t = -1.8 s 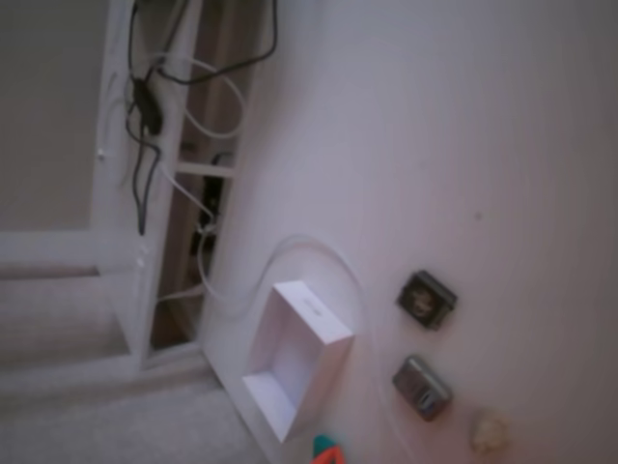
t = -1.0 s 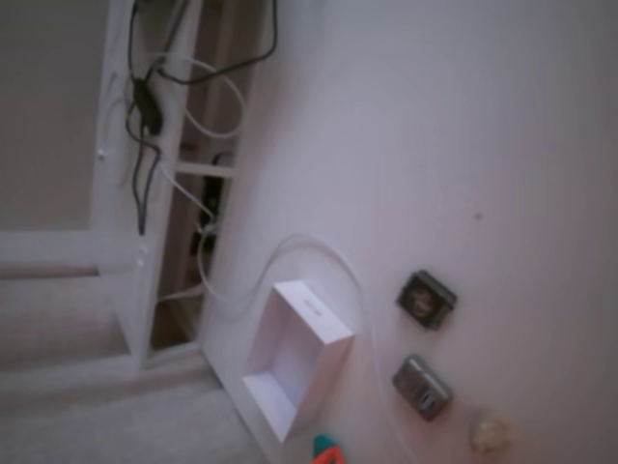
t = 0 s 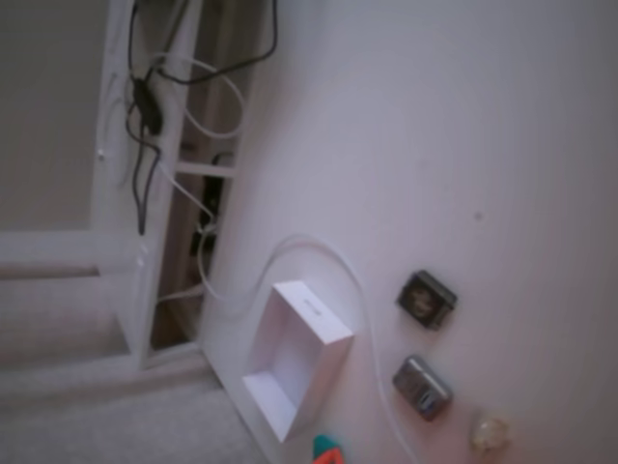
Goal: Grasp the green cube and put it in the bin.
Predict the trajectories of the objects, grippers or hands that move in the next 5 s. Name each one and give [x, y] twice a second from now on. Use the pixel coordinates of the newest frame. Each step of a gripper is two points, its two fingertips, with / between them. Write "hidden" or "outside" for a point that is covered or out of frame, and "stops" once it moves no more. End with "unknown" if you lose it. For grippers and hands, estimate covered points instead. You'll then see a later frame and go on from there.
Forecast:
green cube: [327, 450] [327, 450] [327, 450] [327, 450] [327, 450] [327, 450] [327, 450] [329, 451] [331, 452] [332, 450] [303, 454]
orange gripper: [333, 449]/[339, 448] [320, 451]/[333, 453] [306, 454]/[328, 458] [296, 456]/[328, 460] [300, 459]/[340, 458] [309, 455]/[348, 454] [313, 458]/[351, 456] [315, 461]/[352, 459] [316, 460]/[351, 458] [317, 457]/[349, 455] [316, 455]/[347, 452]

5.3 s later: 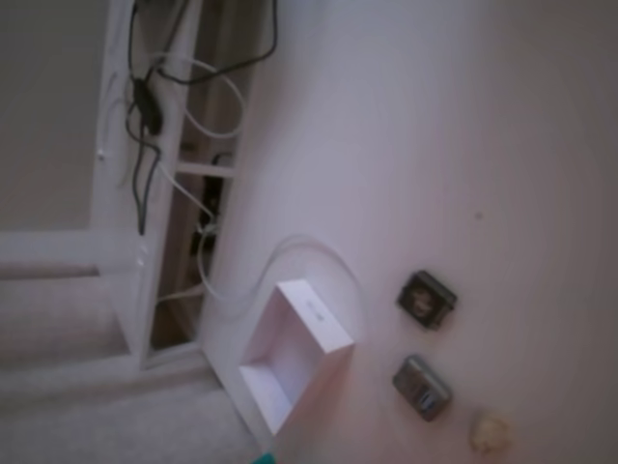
green cube: [265, 462] [243, 387] [263, 360] [278, 350] stops
orange gripper: outside [221, 374]/[260, 366] [235, 368]/[275, 362] [202, 388]/[261, 370] outside [258, 461]/[295, 457] [307, 451]/[336, 450] [331, 450]/[337, 450] stops

